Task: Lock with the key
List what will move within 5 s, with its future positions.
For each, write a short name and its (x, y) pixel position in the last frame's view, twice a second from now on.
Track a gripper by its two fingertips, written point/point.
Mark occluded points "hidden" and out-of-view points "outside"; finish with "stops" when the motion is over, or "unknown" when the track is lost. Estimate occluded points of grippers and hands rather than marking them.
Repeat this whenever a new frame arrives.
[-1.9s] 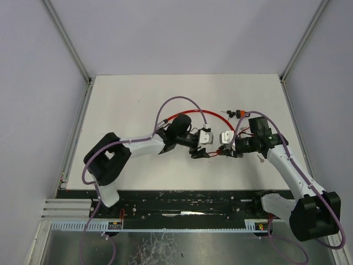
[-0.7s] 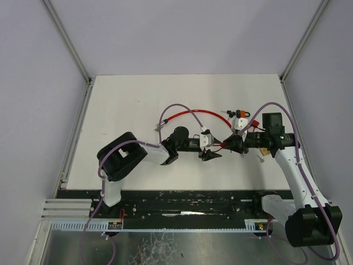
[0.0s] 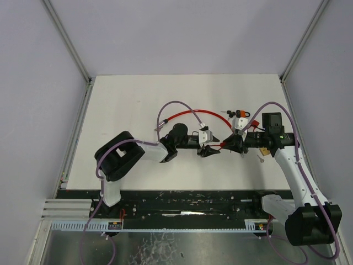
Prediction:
red cable padlock: (218, 146) (218, 147) (218, 147) (217, 146) (214, 145) (213, 147) (213, 149) (213, 152) stops
small silver key: hidden hidden (228, 146) (226, 146) (223, 145) (222, 148) (222, 150) (222, 154) (223, 157) stops
robot's left gripper: (220, 142)/(220, 151) (220, 144)/(221, 153) (221, 150)/(221, 151) (213, 146)/(213, 147) (212, 146)/(212, 147) (211, 149)/(211, 150) (211, 150)/(211, 151) (210, 154)/(210, 155) (212, 156)/(212, 157) stops
robot's right gripper: (222, 146)/(223, 142) (222, 147)/(223, 143) (222, 147)/(223, 143) (226, 148)/(229, 132) (225, 151)/(226, 144) (224, 148)/(224, 143) (222, 150)/(222, 148) (222, 154)/(222, 154) (224, 158)/(224, 157) (226, 160)/(224, 155) (223, 160)/(222, 154)

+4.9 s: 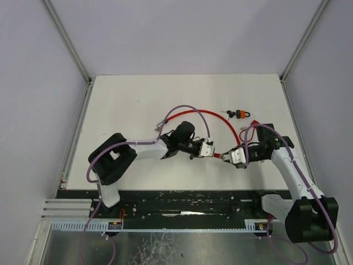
robot's right gripper: (224, 161)/(222, 155) (222, 155)/(222, 151) (223, 155)/(223, 151) (222, 154)/(222, 152) (223, 155)/(223, 155) (224, 154)/(224, 154) (225, 153)/(225, 153) (223, 154)/(223, 154) stops

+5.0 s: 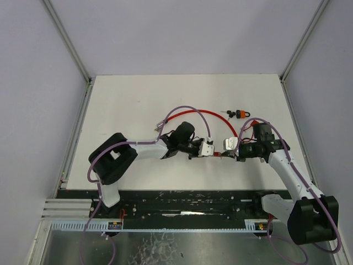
small silver key: (221, 155) (221, 155) (220, 156) (221, 154) (223, 153) (224, 153) (223, 151) (223, 150) stops
robot's left gripper: (210, 156)/(210, 157) (209, 156)/(209, 157) (209, 157)/(208, 157) (208, 155)/(208, 156) (206, 153)/(206, 154) (210, 153)/(210, 154) (210, 151)/(210, 152) (210, 150)/(210, 150) stops
robot's right gripper: (222, 155)/(222, 155) (221, 156)/(221, 155) (219, 156)/(219, 156) (221, 154)/(221, 154) (219, 153)/(219, 153) (223, 152)/(223, 152) (224, 151)/(224, 151) (224, 150)/(224, 150) (222, 150)/(222, 149) (223, 150)/(224, 143) (222, 149)/(222, 144)

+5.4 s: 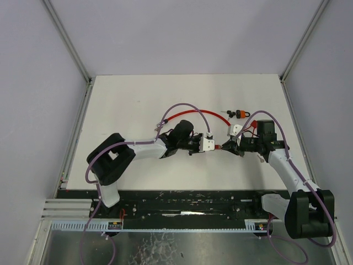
red cable padlock: (214, 147) (214, 148) (214, 149) (213, 150) (213, 150) (214, 149) (214, 150) (213, 153) (213, 154) (213, 151) (211, 154)
small silver key: (222, 147) (222, 148) (222, 149) (222, 150) (222, 150) (222, 149) (223, 150) (223, 153) (222, 154) (222, 152) (221, 156)
robot's left gripper: (208, 149)/(208, 150) (208, 149)/(208, 150) (208, 150)/(208, 151) (208, 151)/(208, 152) (208, 151)/(208, 152) (208, 151)/(208, 152) (209, 149)/(209, 150) (210, 156)/(210, 156) (208, 157)/(208, 158) (209, 150)/(209, 150) (209, 157)/(209, 158)
robot's right gripper: (222, 148)/(222, 146) (220, 148)/(220, 147) (220, 148)/(220, 148) (220, 150)/(220, 150) (221, 151)/(221, 149) (220, 150)/(220, 150) (223, 148)/(223, 148) (223, 153)/(223, 153) (221, 154)/(221, 154) (222, 149)/(222, 149) (223, 155)/(223, 155)

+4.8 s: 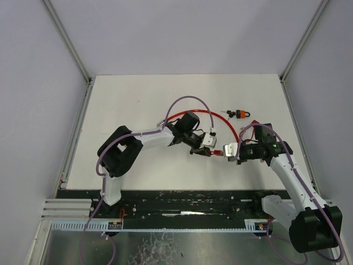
red cable padlock: (213, 153) (209, 156) (211, 155) (212, 154) (213, 153) (216, 145) (206, 150) (203, 159) (203, 160) stops
small silver key: (223, 153) (218, 159) (220, 157) (221, 156) (221, 155) (224, 146) (216, 147) (215, 154) (215, 155) (215, 156) (216, 157)
robot's left gripper: (211, 155)/(210, 155) (205, 157)/(205, 157) (206, 154)/(206, 155) (209, 153)/(209, 154) (209, 153)/(209, 154) (211, 145)/(211, 146) (200, 156)/(200, 157) (201, 165)/(202, 166) (201, 166)/(202, 167) (202, 168)/(202, 168) (202, 169)/(203, 170)
robot's right gripper: (223, 154)/(223, 154) (225, 154)/(225, 154) (222, 162)/(221, 153) (222, 161)/(221, 155) (221, 158)/(221, 154) (225, 154)/(226, 143) (223, 152)/(225, 141) (220, 156)/(221, 145) (217, 159)/(217, 149) (215, 158)/(216, 150) (215, 158)/(215, 152)

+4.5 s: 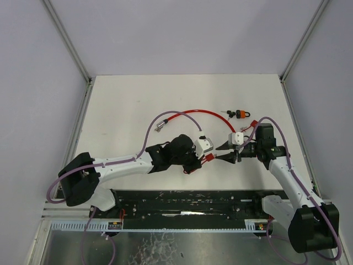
small silver key: (215, 156) (216, 157) (217, 159) (217, 161) (216, 161) (216, 162) (216, 163) (216, 163) (216, 162) (213, 161) (213, 158)
robot's right gripper: (215, 157)/(215, 150) (215, 158)/(215, 153) (215, 162)/(215, 158) (216, 163)/(215, 159) (214, 165)/(214, 160) (215, 164)/(214, 161) (214, 164)/(214, 163) (214, 163)/(214, 163) (216, 161)/(216, 161) (212, 161)/(212, 161) (213, 157)/(213, 157)

